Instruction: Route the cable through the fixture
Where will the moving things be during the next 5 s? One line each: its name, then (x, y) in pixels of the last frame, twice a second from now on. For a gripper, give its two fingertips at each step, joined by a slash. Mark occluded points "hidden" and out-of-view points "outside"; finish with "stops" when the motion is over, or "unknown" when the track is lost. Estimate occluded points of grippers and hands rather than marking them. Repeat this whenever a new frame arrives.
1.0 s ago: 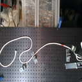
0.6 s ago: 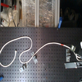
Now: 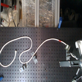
white cable with red marker: (31, 50) (30, 49) (30, 49) (30, 48) (30, 48) (30, 48) (30, 48) (30, 48) (30, 48) (30, 48) (29, 47)
robot's right gripper: (74, 56)/(74, 55) (71, 57)/(71, 56) (69, 56)/(69, 55) (64, 55)/(64, 54) (62, 54)/(62, 54) (61, 54)/(61, 53) (63, 56)/(63, 55) (64, 56)/(64, 55) (64, 54)/(64, 54) (63, 53)/(63, 52) (62, 51)/(62, 51)

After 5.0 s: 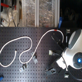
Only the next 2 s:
robot's right gripper: (62, 51)/(62, 51) (61, 53)/(62, 52) (61, 52)/(62, 52) (60, 50)/(60, 50) (60, 50)/(61, 50)

